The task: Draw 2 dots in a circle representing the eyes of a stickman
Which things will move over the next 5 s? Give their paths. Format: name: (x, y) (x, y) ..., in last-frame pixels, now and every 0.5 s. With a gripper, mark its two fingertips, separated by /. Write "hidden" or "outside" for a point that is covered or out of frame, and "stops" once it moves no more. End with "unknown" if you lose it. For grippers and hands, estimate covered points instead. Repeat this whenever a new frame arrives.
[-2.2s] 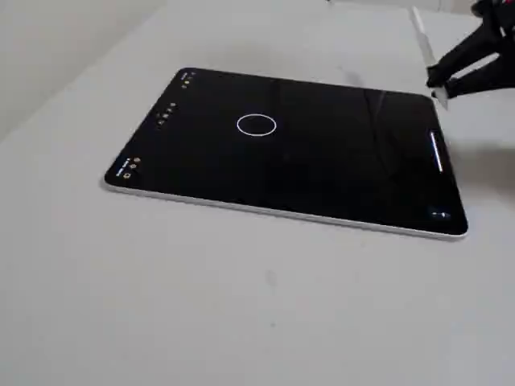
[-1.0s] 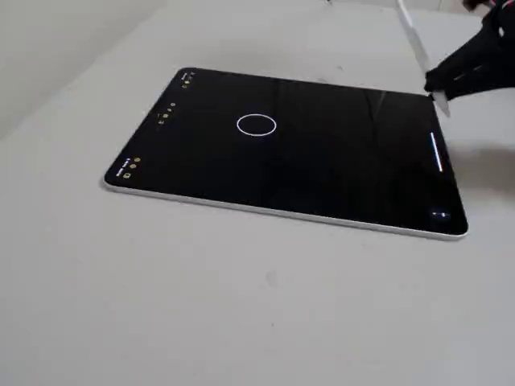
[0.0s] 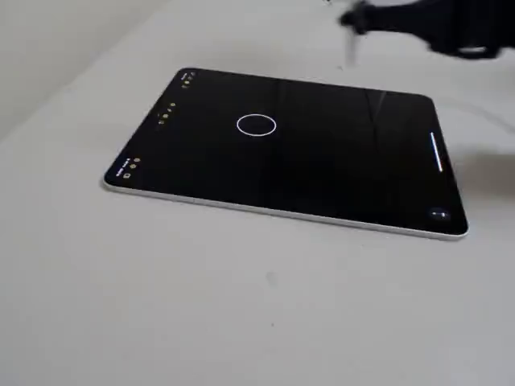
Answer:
white stylus: (352, 1) (264, 23) (242, 36) (237, 38) (237, 46) (237, 53) (239, 43) (242, 8) (244, 18) (245, 39) (247, 48)
black robot gripper: (346, 22)/(351, 15) (262, 57)/(266, 49) (242, 76)/(247, 67) (237, 81)/(242, 72) (239, 90)/(244, 80) (241, 99)/(245, 89) (241, 85)/(245, 76) (238, 37)/(243, 29) (242, 50)/(247, 42) (247, 80)/(252, 72) (249, 90)/(254, 81)

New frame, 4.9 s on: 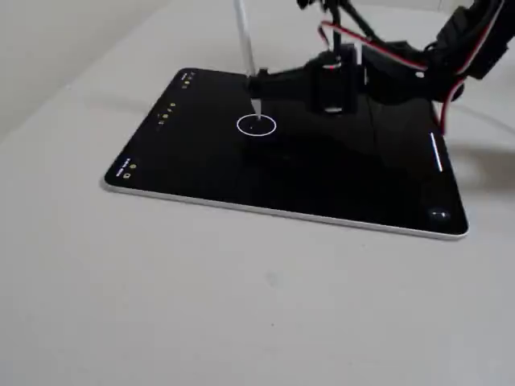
white stylus: (247, 47) (246, 47) (240, 43) (240, 43) (241, 43) (241, 48) (250, 8) (305, 0) (400, 6) (442, 38) (449, 70)
black robot gripper: (249, 90)/(254, 81) (248, 90)/(253, 81) (242, 85)/(247, 77) (242, 85)/(247, 77) (244, 86)/(249, 78) (245, 92)/(250, 83) (237, 40)/(242, 33) outside outside (445, 59)/(454, 75) (449, 88)/(458, 102)

